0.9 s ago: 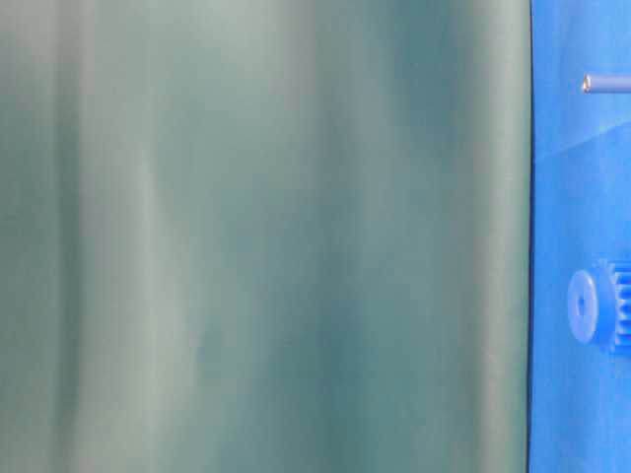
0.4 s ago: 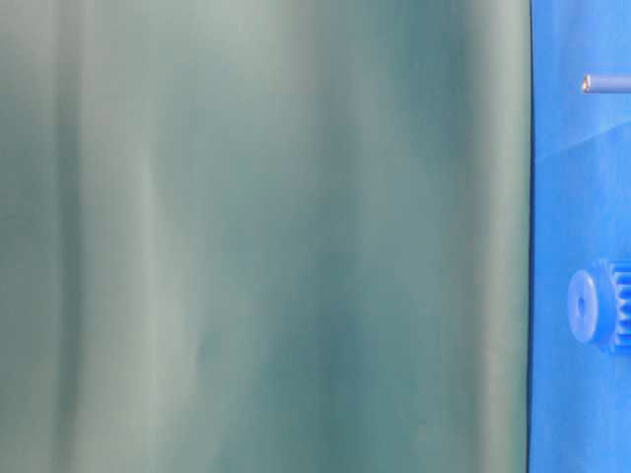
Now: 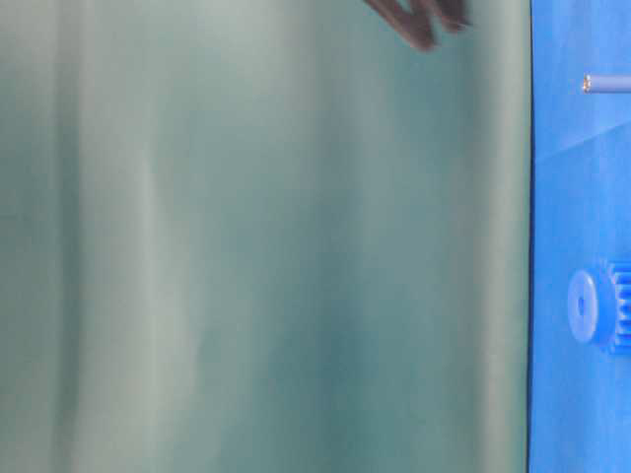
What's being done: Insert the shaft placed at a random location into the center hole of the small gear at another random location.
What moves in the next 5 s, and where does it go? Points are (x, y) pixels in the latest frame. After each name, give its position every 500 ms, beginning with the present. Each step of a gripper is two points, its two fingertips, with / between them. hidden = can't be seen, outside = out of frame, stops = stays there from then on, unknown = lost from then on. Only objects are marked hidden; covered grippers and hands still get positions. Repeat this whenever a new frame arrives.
light blue cylindrical shaft: (619, 84) (619, 84) (586, 92) (553, 100) (524, 136) (501, 212) (506, 307) (541, 312) (541, 317) (501, 314) (506, 306)
black robot gripper: (459, 28)/(428, 47) (604, 87)/(561, 85) (564, 99)/(536, 97) (524, 112)/(512, 109) (492, 151)/(489, 148) (471, 229)/(468, 225) (480, 323)/(477, 319) (514, 329)/(511, 325) (516, 339)/(513, 335) (475, 332)/(472, 328) (481, 324)/(478, 320)

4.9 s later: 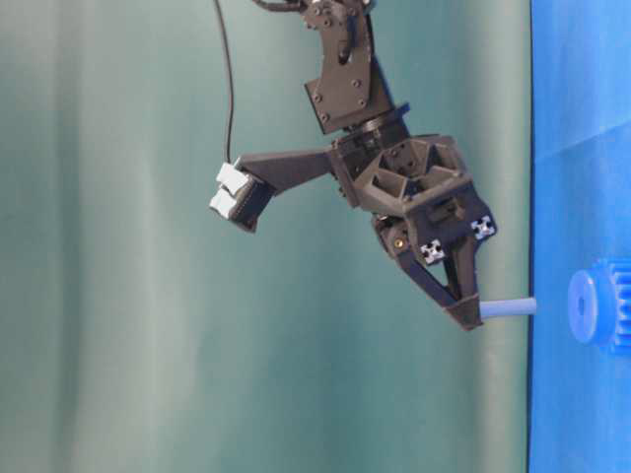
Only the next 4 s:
light blue cylindrical shaft: (499, 308) (543, 292) (542, 291) (487, 297) (492, 304) (559, 308) (576, 306) hidden hidden
black robot gripper: (473, 326)/(470, 322) (516, 312)/(513, 308) (514, 310)/(511, 307) (458, 314)/(456, 310) (463, 321)/(461, 317) (530, 326)/(527, 323) (554, 326)/(548, 320) (568, 330)/(555, 320) (582, 334)/(562, 319)

